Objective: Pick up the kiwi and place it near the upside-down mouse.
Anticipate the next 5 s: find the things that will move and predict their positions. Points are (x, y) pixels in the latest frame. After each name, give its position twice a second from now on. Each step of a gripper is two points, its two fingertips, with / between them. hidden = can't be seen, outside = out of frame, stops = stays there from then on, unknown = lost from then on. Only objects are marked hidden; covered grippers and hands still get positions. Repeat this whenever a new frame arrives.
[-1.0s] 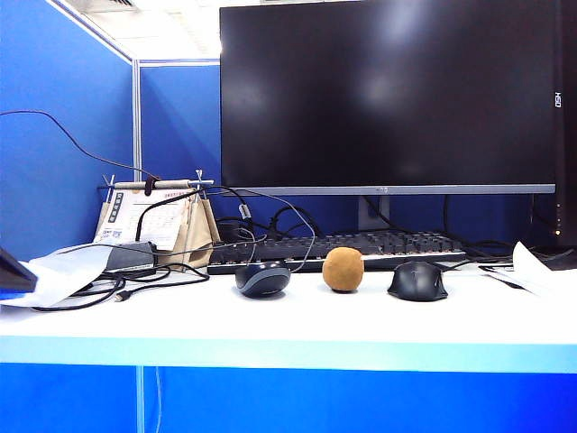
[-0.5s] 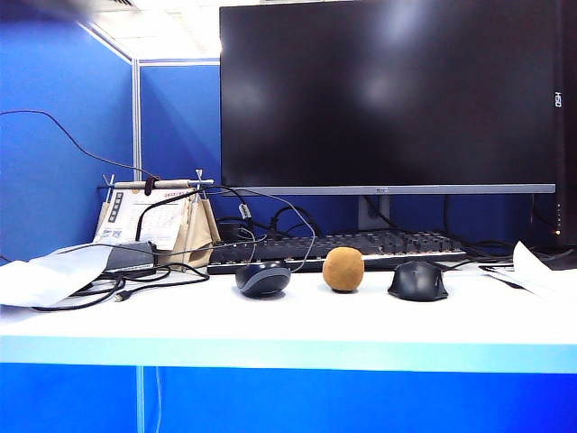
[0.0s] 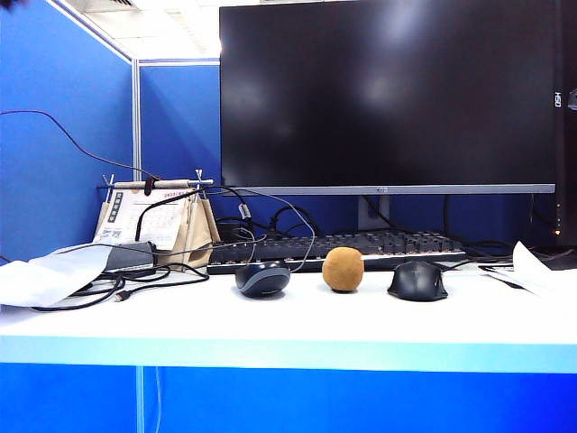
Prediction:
brown kiwi: (343, 269) (343, 269) (343, 269) (343, 269) (343, 269) (343, 269) (344, 269) (345, 270) (329, 231) (293, 201) (246, 229)
robot's left gripper: outside (161, 18)/(169, 8) (105, 121)/(126, 108) (108, 174)/(171, 144) (132, 162)/(191, 111) (127, 170)/(185, 117) (127, 170)/(185, 118) (128, 169)/(186, 117) (120, 169)/(179, 128) (132, 152)/(190, 114) (133, 152)/(190, 114)
robot's right gripper: outside outside (556, 134)/outside (448, 69)/(501, 92) (310, 152)/(369, 167) (321, 232)/(379, 239) (317, 272)/(375, 280) (325, 273)/(362, 279) (311, 236)/(344, 244) (268, 167)/(303, 175) (211, 231)/(254, 236)

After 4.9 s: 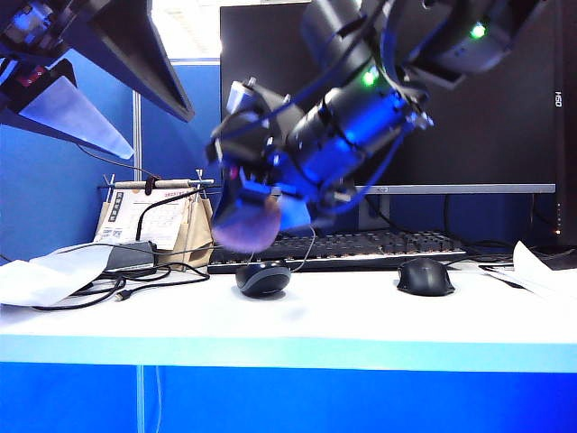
brown kiwi: (247, 223) (239, 257) (237, 280) (252, 286) (258, 290) stops
robot's left gripper: (133, 152)/(190, 114) (135, 152)/(193, 110) (134, 160)/(192, 111) (133, 161)/(191, 112) (132, 162)/(190, 113) (130, 162)/(189, 115) (125, 163)/(184, 123) (112, 153)/(143, 145) outside outside outside
robot's right gripper: (215, 224)/(257, 230) (205, 259)/(248, 262) (207, 286)/(249, 287) (221, 292)/(262, 293) (226, 304)/(275, 304) (220, 306)/(288, 305) (220, 210)/(284, 215) (316, 77)/(346, 82) (468, 26)/(502, 31) outside outside

